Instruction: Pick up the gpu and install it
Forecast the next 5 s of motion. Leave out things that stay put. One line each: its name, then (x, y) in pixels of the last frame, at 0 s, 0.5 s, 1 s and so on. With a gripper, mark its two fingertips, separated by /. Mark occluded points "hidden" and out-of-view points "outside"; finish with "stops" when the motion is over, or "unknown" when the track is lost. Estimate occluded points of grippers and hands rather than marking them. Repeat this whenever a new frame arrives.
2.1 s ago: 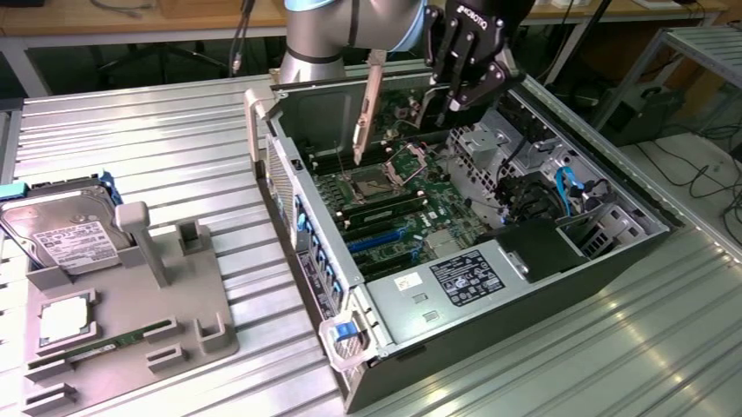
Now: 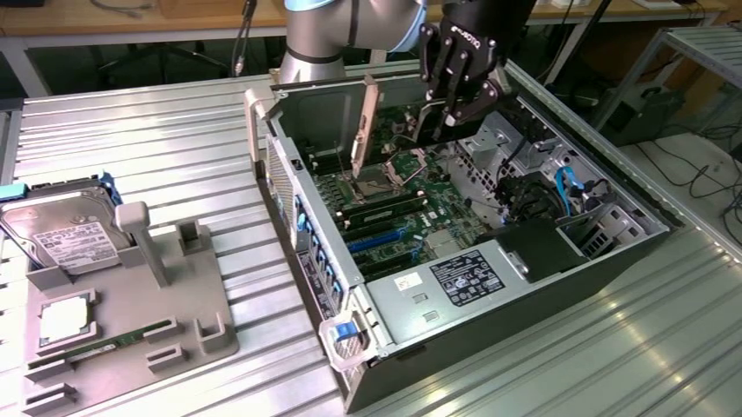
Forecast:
graphics card with metal bracket: (417, 125) (417, 129) (415, 134) (414, 138) (412, 144) (410, 150) (408, 156) (406, 162) stops
gripper: (432, 126)/(440, 136) (431, 129)/(440, 139) (430, 133)/(438, 143) (427, 139)/(435, 149) (424, 146)/(432, 156) (422, 152)/(430, 162) (420, 158)/(427, 168) (419, 162)/(426, 171) stops

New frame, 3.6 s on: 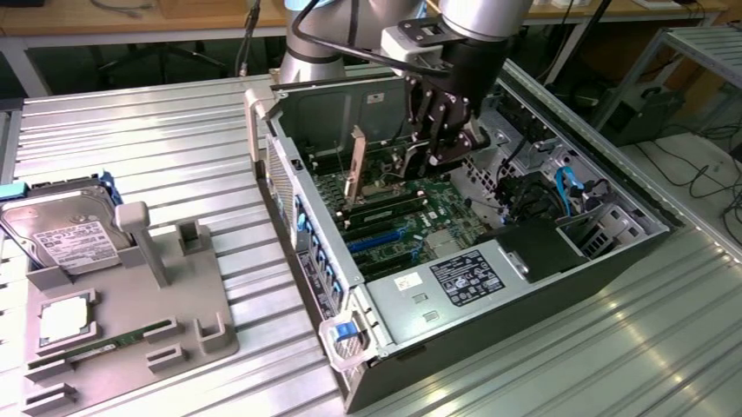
graphics card with metal bracket: (406, 163) (405, 164) (404, 165) (403, 166) (403, 169) (402, 171) (401, 173) (398, 179) (393, 189) (388, 200) (385, 206)
gripper: (418, 162)/(426, 172) (418, 163)/(425, 173) (417, 165)/(424, 174) (417, 166)/(424, 176) (416, 168)/(423, 178) (415, 170)/(422, 180) (415, 172)/(421, 182) (414, 174)/(421, 184) (404, 188)/(411, 198) (400, 196)/(406, 206) (397, 205)/(402, 215)

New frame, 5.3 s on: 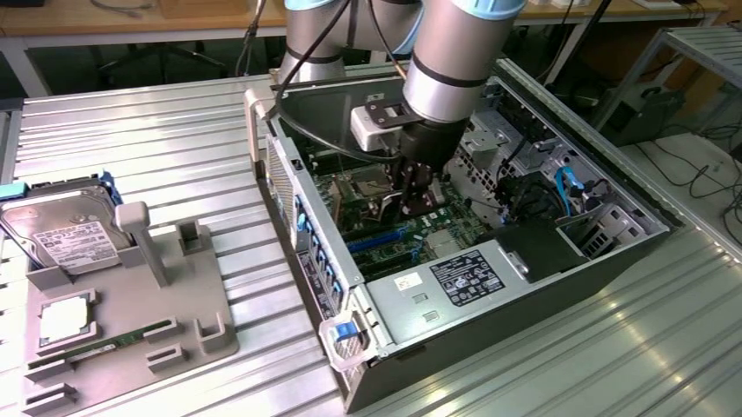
graphics card with metal bracket: (384, 208) (382, 211) (380, 214) (378, 217) (376, 220) (374, 222) (373, 222) stops
gripper: (396, 207)/(402, 217) (395, 210)/(401, 220) (392, 213)/(397, 223) (391, 216)/(396, 226) (388, 219)/(393, 229) (385, 222)/(390, 232) stops

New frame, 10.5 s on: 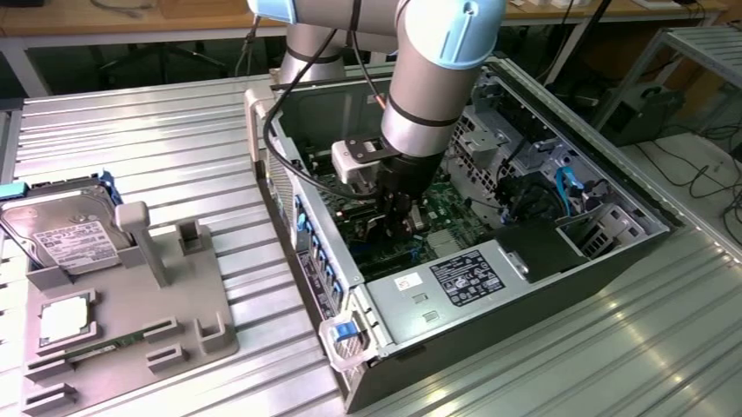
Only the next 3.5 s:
gripper: (380, 228)/(385, 238) (379, 231)/(384, 241) (379, 231)/(384, 241) (379, 225)/(386, 239) (383, 215)/(390, 229) (386, 204)/(394, 218) (387, 202)/(395, 216) (390, 207)/(392, 211)

